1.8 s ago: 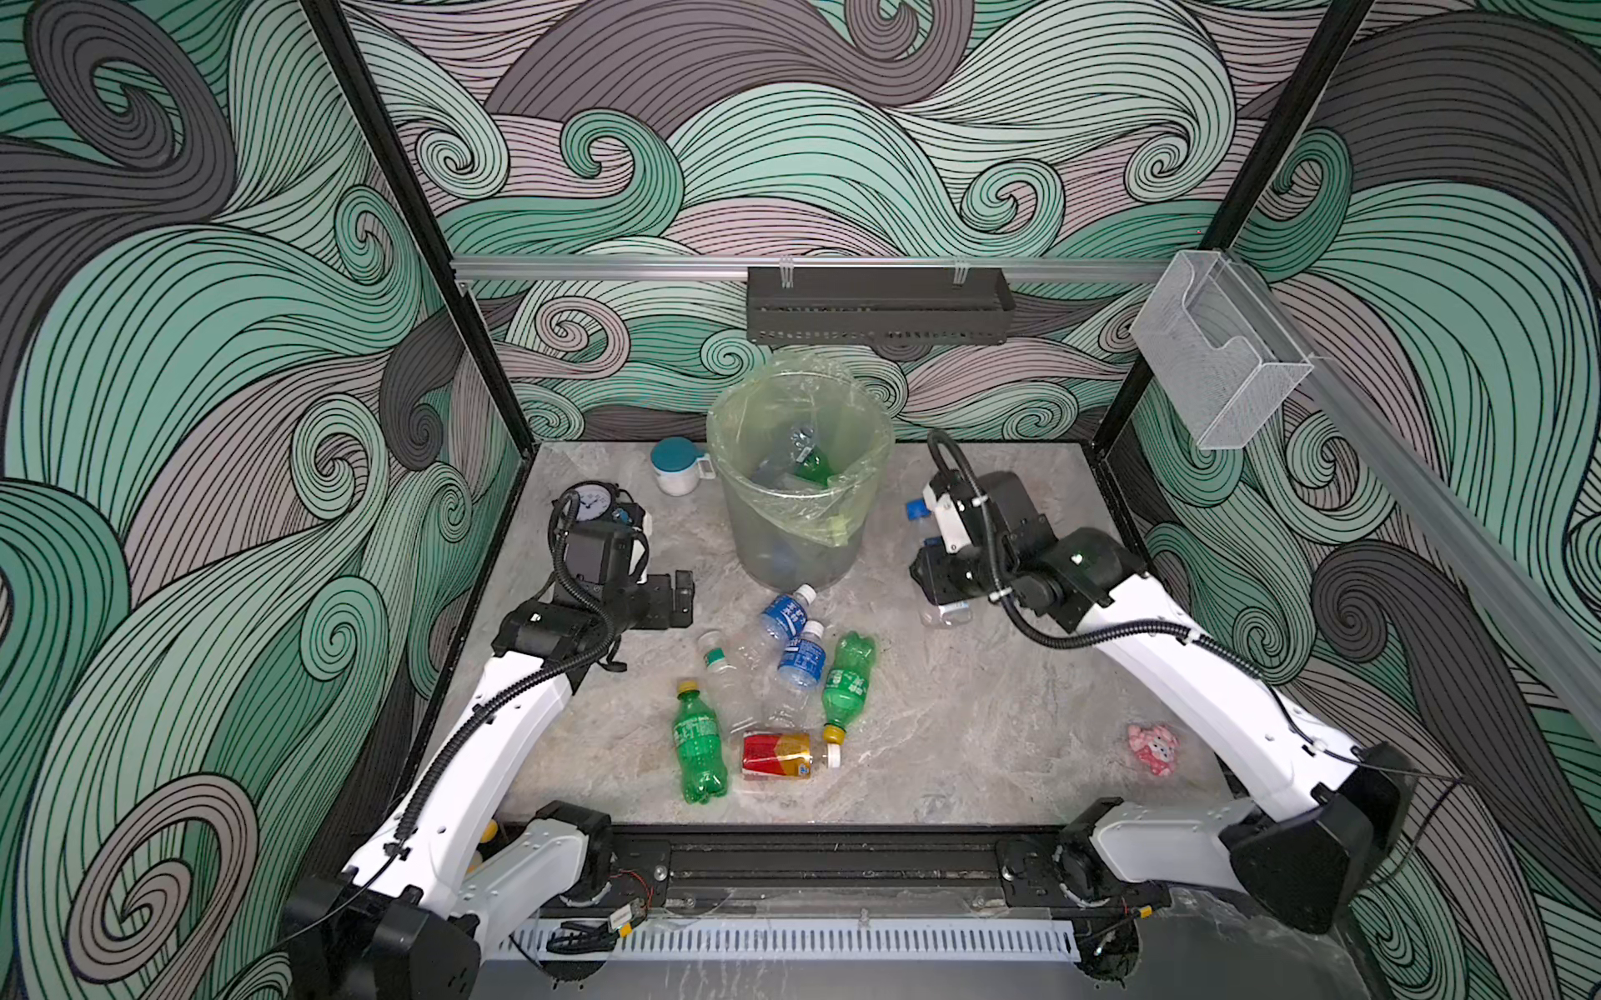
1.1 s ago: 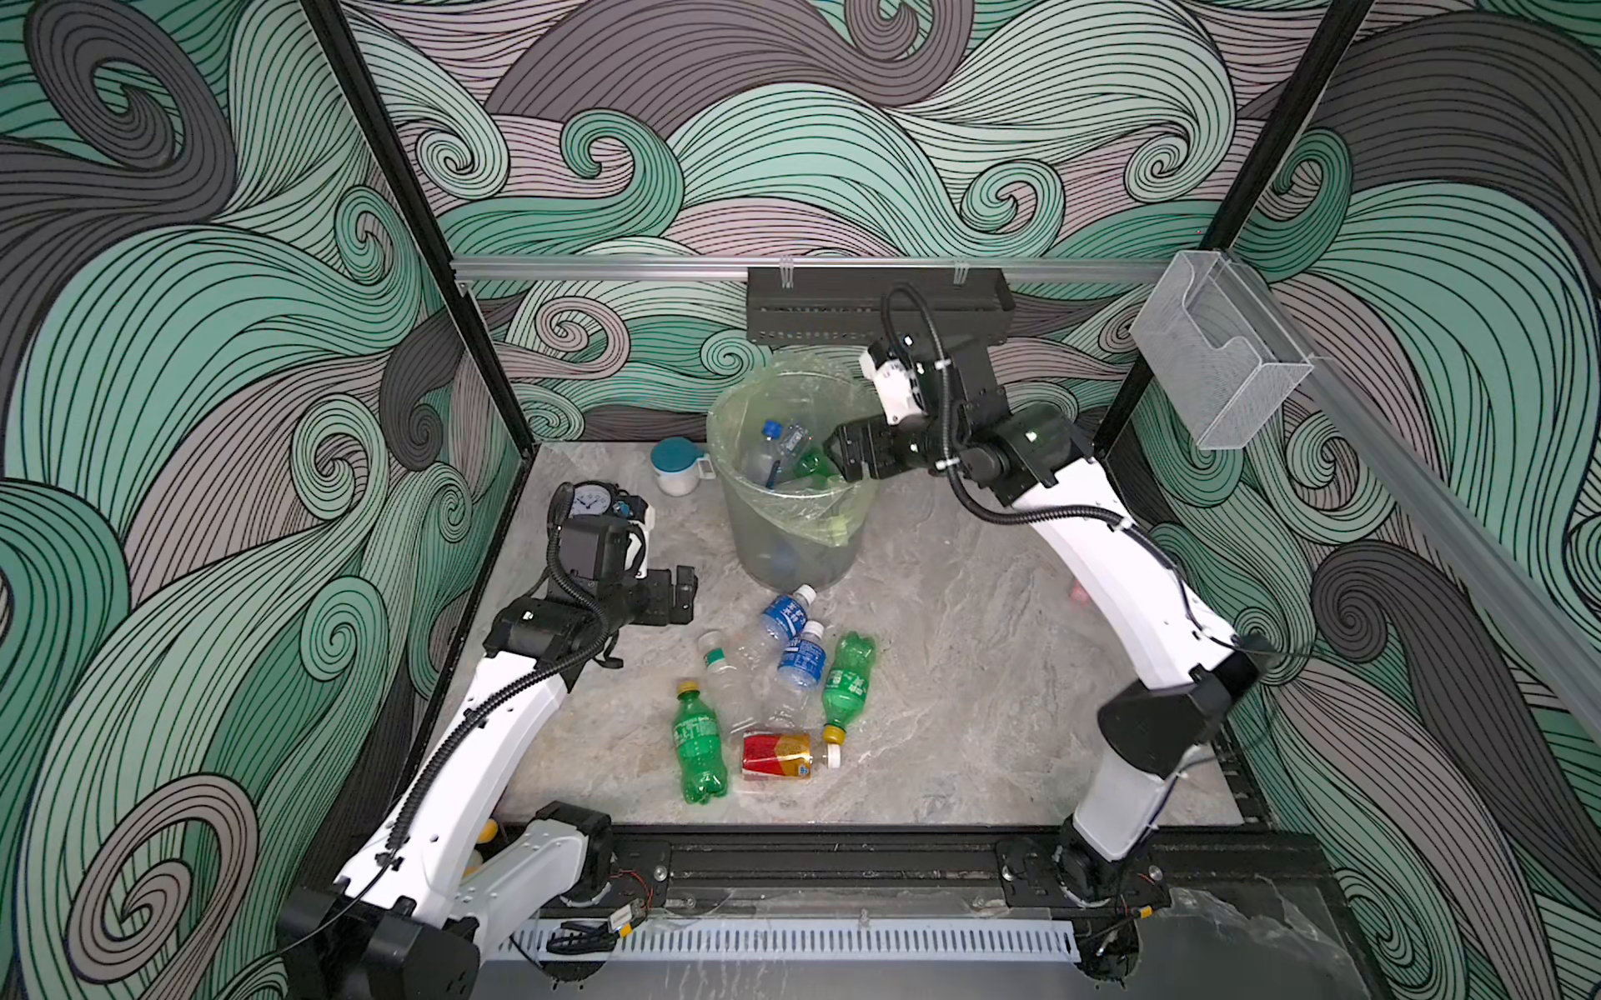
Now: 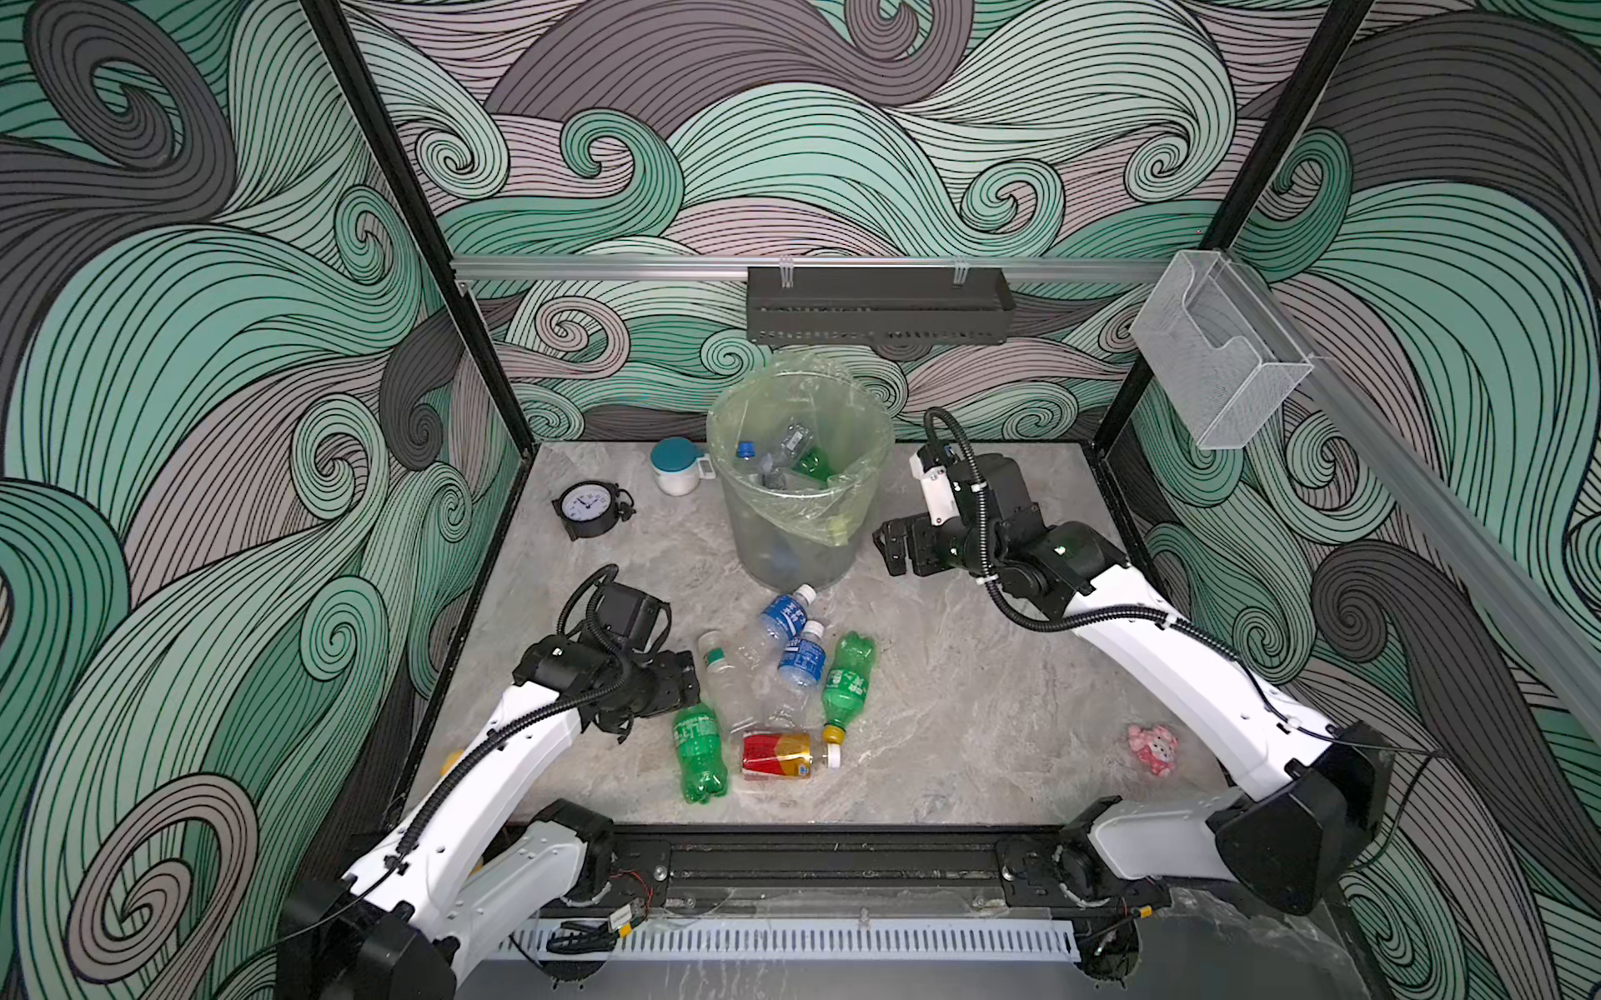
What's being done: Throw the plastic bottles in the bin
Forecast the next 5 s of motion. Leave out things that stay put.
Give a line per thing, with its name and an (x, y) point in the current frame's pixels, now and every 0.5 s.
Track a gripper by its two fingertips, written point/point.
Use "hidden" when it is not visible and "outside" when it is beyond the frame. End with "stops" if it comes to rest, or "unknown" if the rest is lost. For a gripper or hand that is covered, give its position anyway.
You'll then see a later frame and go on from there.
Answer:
green bottle with yellow cap: (698, 745) (698, 745) (686, 742) (683, 731) (667, 686) (738, 459) (811, 463) stops
robot's left gripper: (640, 705)/(697, 687) (654, 738)/(707, 721) (671, 743)/(710, 731) (664, 727)/(702, 717) (642, 673)/(680, 666) (714, 454)/(754, 457) (723, 432)/(785, 442) (636, 564)/(702, 569) (632, 590)/(696, 589) stops
robot's right gripper: (877, 537)/(938, 521) (877, 536)/(939, 521) (878, 536)/(940, 521) (884, 540)/(947, 525) (903, 595)/(965, 580) (908, 618)/(969, 606) (905, 625)/(963, 614) (868, 644)/(920, 632) (834, 668)/(886, 660) (833, 679)/(880, 674) (850, 685)/(883, 680)

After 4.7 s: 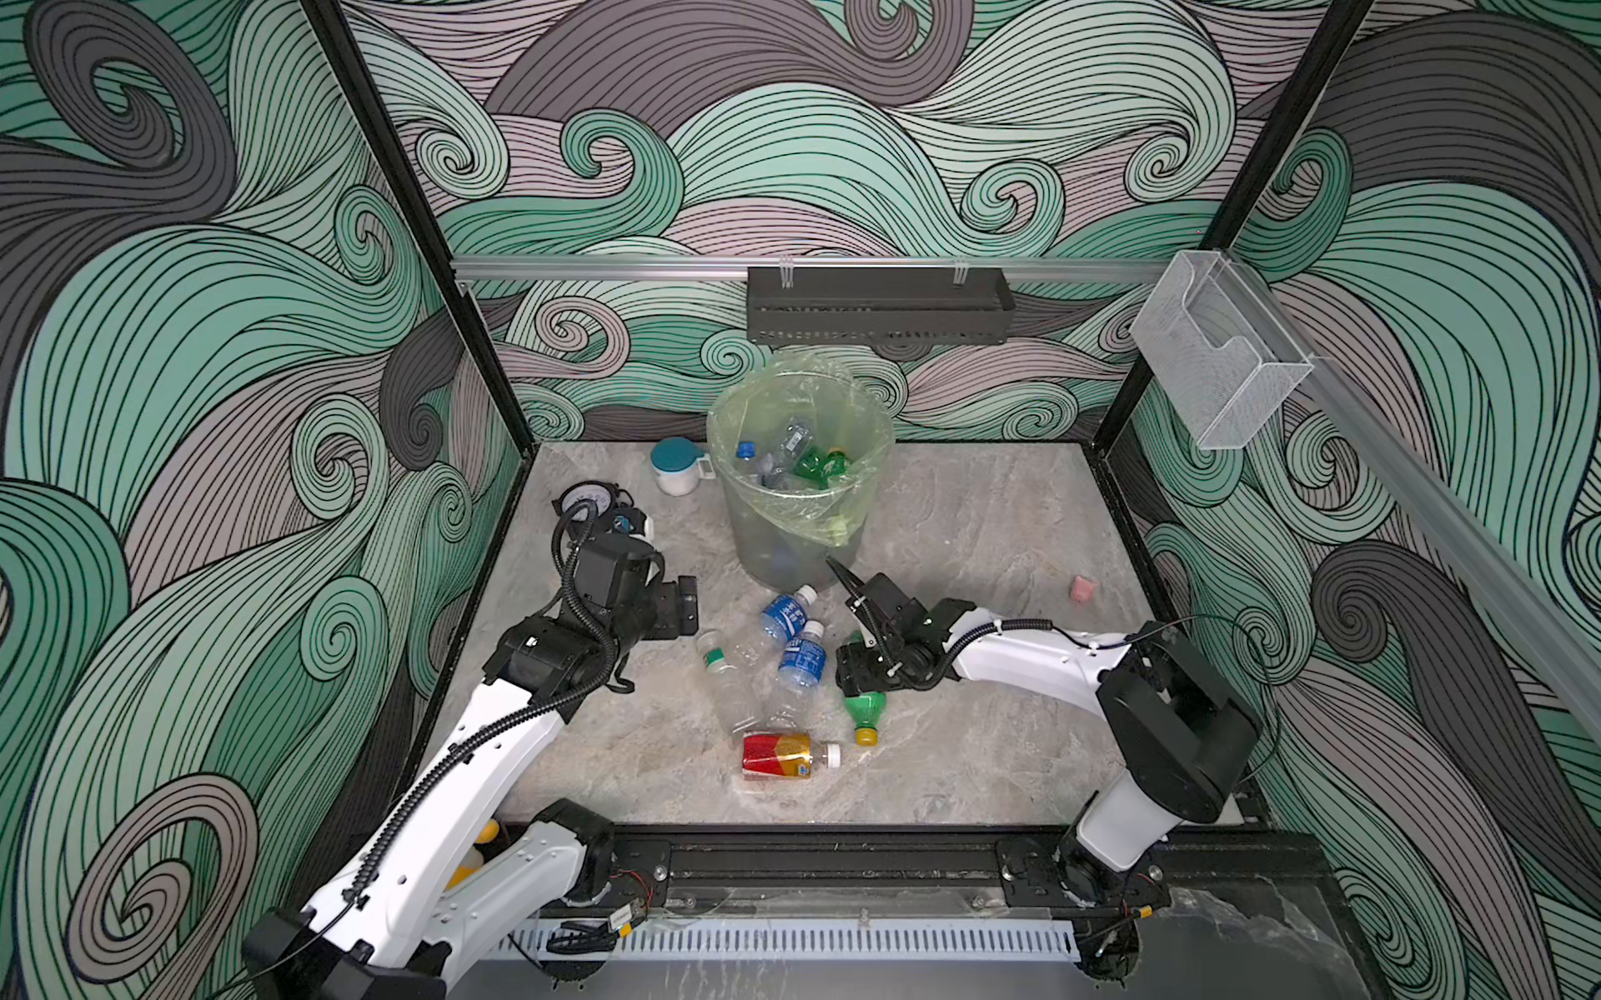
green bottle with yellow cap: (863, 685) (881, 677) (902, 650) (921, 627) (881, 545) (797, 439) (778, 472) stops
clear bottle with green cap: (730, 692) (730, 692) (730, 692) (730, 692) (730, 692) (730, 692) (730, 692) (730, 692) (727, 694) (717, 695) (698, 679)
robot's left gripper: (630, 590)/(694, 589) (634, 591)/(698, 589) (635, 591)/(700, 588) (638, 595)/(705, 591) (643, 596)/(709, 593) (662, 597)/(727, 598) (665, 648)/(726, 642) (678, 685)/(735, 671) (699, 705)/(756, 691) (696, 707)/(732, 698) (674, 688)/(710, 680)
robot's right gripper: (839, 681)/(881, 676) (855, 684)/(888, 678) (879, 645)/(910, 637) (899, 622)/(928, 610) (886, 564)/(915, 552) (794, 388)/(846, 373) (855, 491)/(913, 472) (866, 521)/(924, 506) (871, 520)/(930, 507) (877, 523)/(936, 511) (881, 539)/(941, 528)

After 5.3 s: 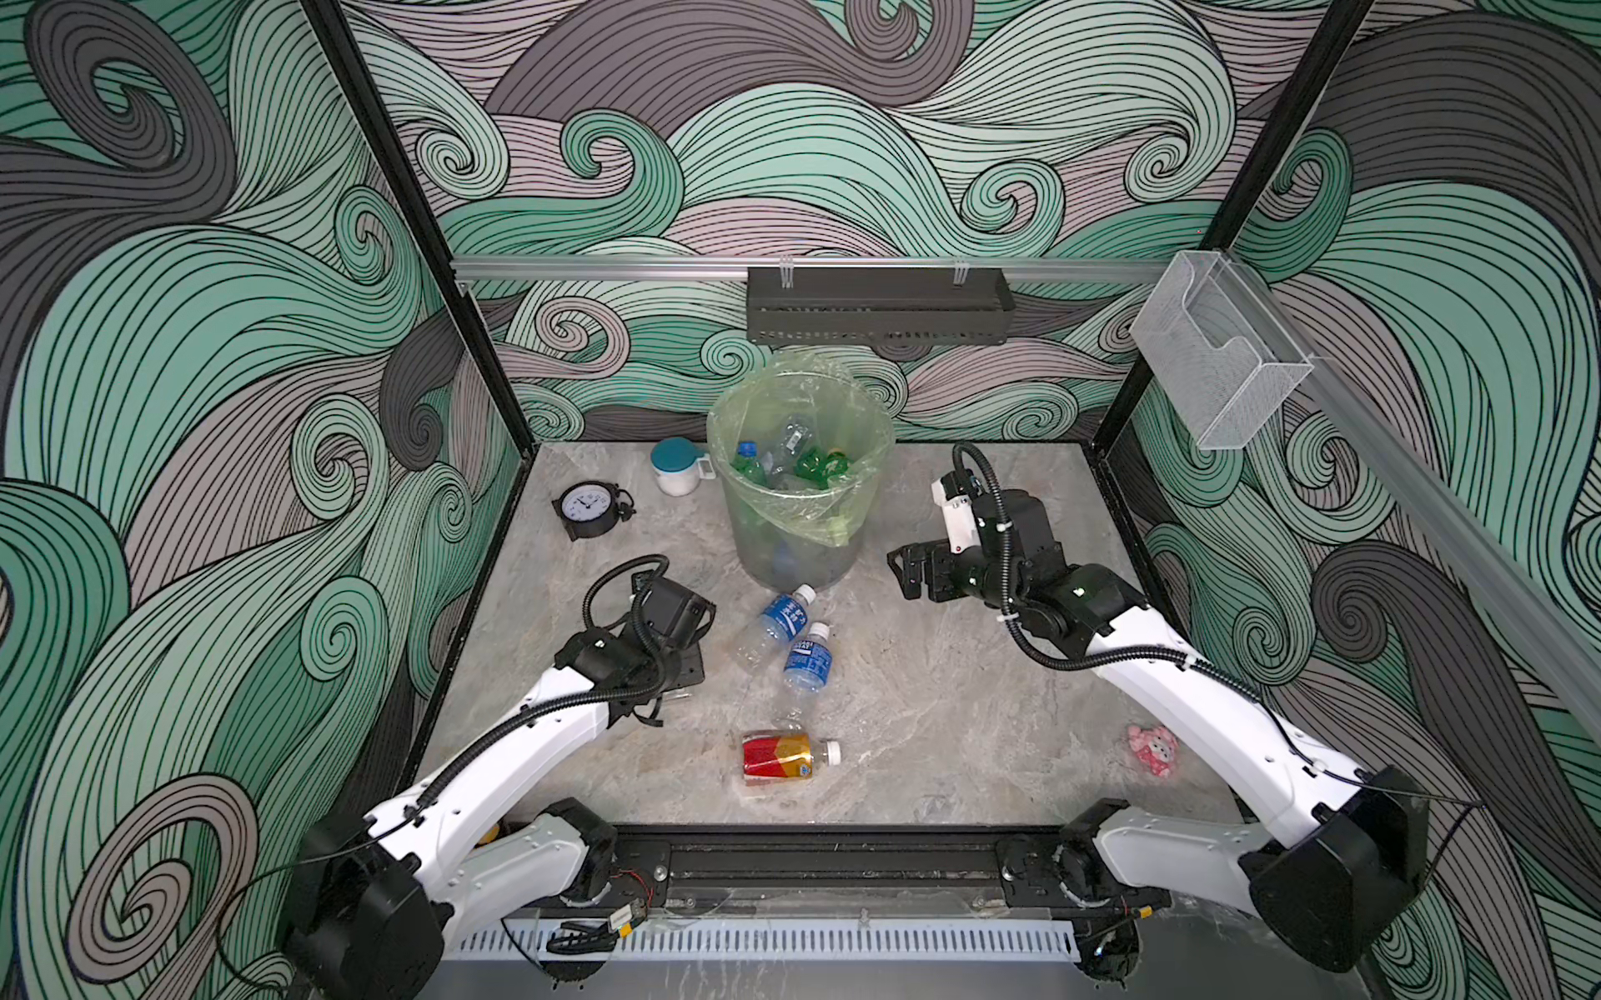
clear bottle with green cap: (683, 660) (670, 602) (773, 384) (814, 443) stops
blue-label bottle with white cap: (805, 675) (805, 675) (805, 675) (805, 675) (805, 675) (803, 675) (803, 677) (823, 674) (854, 666) (891, 635) (895, 567)
robot's left gripper: (654, 663)/(691, 655) (652, 596)/(690, 592) (743, 335)/(810, 336) (676, 480)/(745, 485) (625, 601)/(694, 599) (618, 621)/(687, 617) stops
robot's right gripper: (890, 558)/(949, 547) (901, 594)/(961, 583) (906, 601)/(965, 592) (897, 607)/(954, 599) (853, 644)/(906, 633) (812, 679)/(866, 668) (791, 679)/(843, 670) (801, 684)/(841, 677) (836, 674)/(870, 667) (880, 652)/(912, 645) (881, 597)/(910, 587)

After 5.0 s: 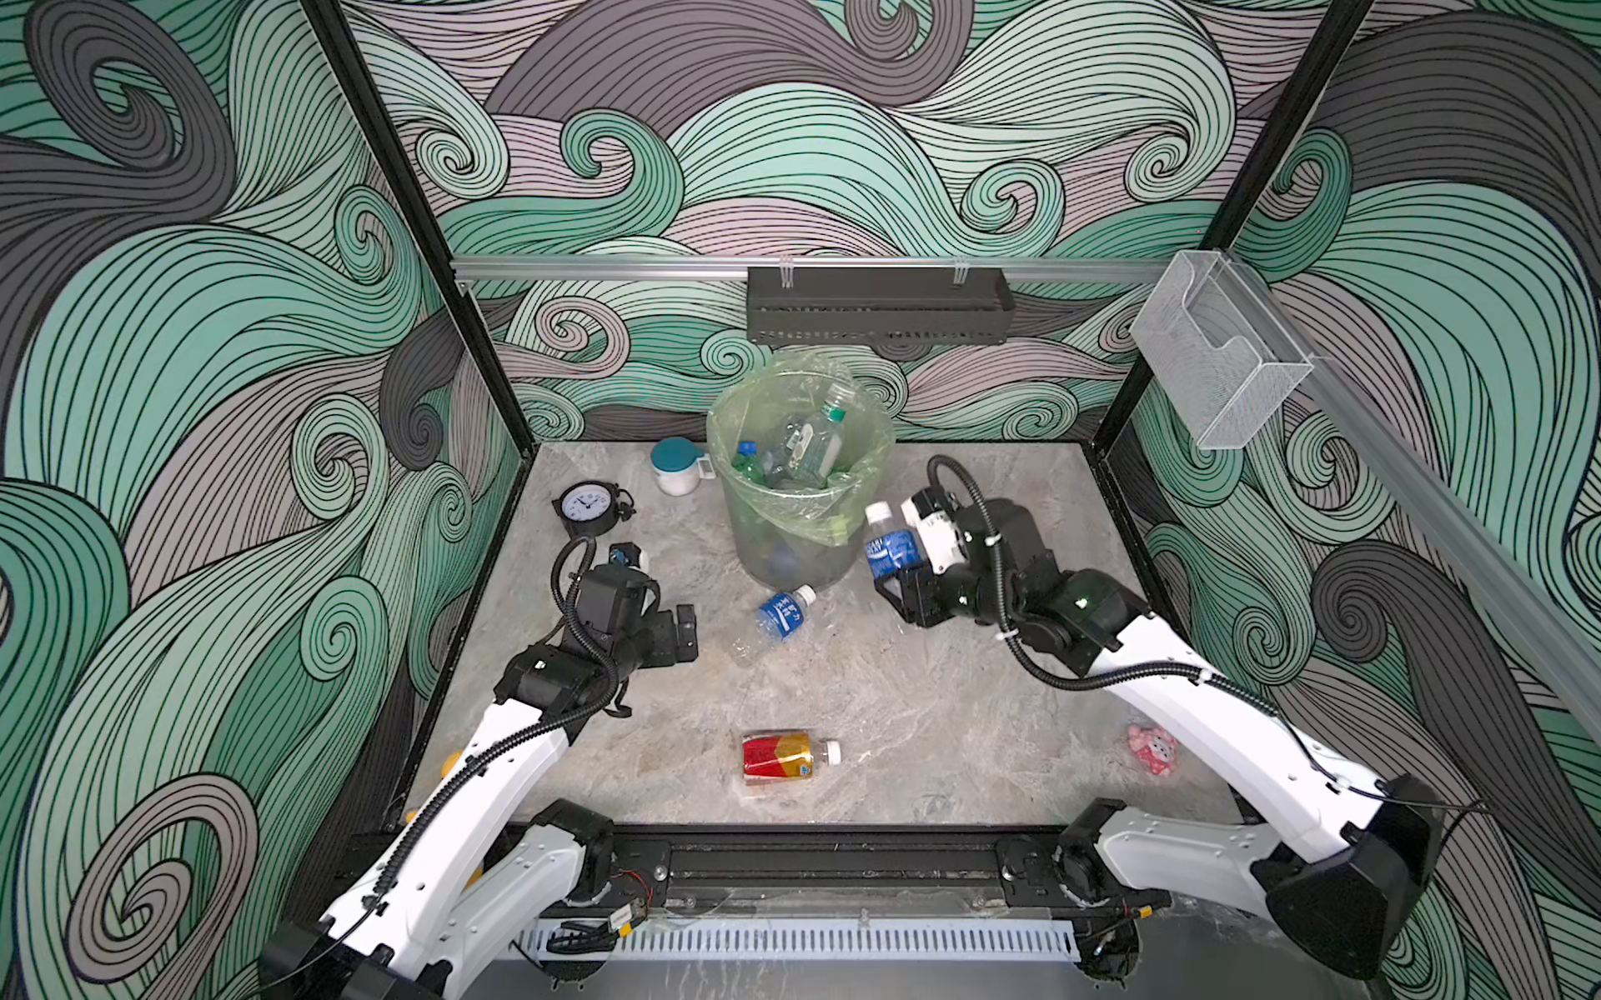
blue-label bottle with white cap: (896, 562) (809, 410) (786, 454) stops
blue-label bottle with white cap: (776, 625) (776, 625) (776, 625) (776, 625) (776, 625) (774, 620) (746, 602) (707, 578) (705, 535) (748, 470) (788, 410)
robot's left gripper: (627, 625)/(693, 619) (638, 624)/(703, 619) (672, 618)/(731, 618) (703, 617)/(754, 620) (727, 638)/(774, 644) (745, 645)/(776, 649) (714, 653)/(748, 655) (655, 652)/(693, 646) (687, 455)/(730, 458) (711, 486)/(777, 498) (626, 562)/(700, 565)
robot's right gripper: (877, 583)/(907, 572) (791, 449)/(845, 427) (888, 518)/(946, 502) (909, 534)/(966, 528) (909, 538)/(965, 534) (910, 540)/(966, 538) (909, 540)/(966, 539) (906, 547)/(963, 546) (905, 559)/(961, 559) (908, 577)/(962, 571) (848, 629)/(891, 596)

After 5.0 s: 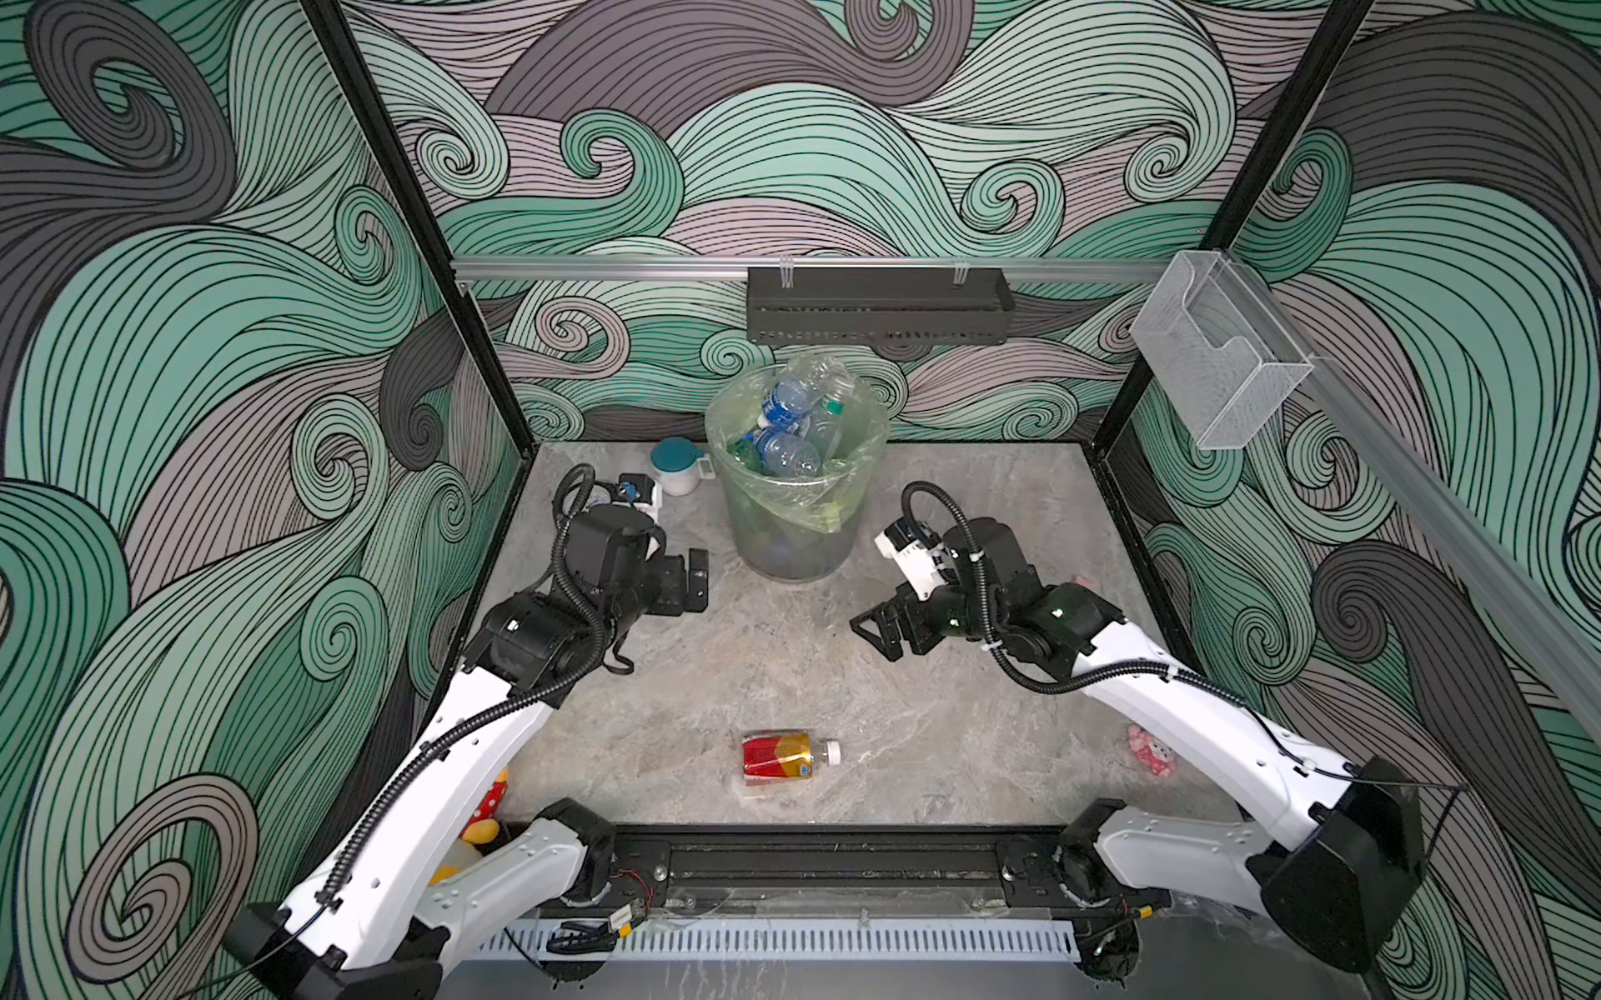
red and yellow bottle: (788, 752) (788, 754) (788, 755) (783, 762) (803, 722) (873, 650) (864, 554) (768, 460) stops
robot's left gripper: (630, 555)/(704, 559) (591, 627)/(664, 618) (587, 636)/(658, 623) (586, 638)/(656, 624) (585, 637)/(655, 622) (592, 631)/(661, 617) (602, 625)/(670, 612) (608, 619)/(675, 607) (594, 590)/(661, 579) (577, 584)/(640, 576) (573, 591)/(634, 582)
robot's right gripper: (852, 626)/(896, 594) (808, 714)/(831, 663) (784, 787)/(797, 729) (777, 788)/(790, 735) (789, 738)/(806, 706) (852, 657)/(877, 637) (837, 514)/(864, 495) (794, 452)/(842, 422) (919, 469)/(980, 455) (1009, 557)/(1074, 565) (1000, 576)/(1062, 582)

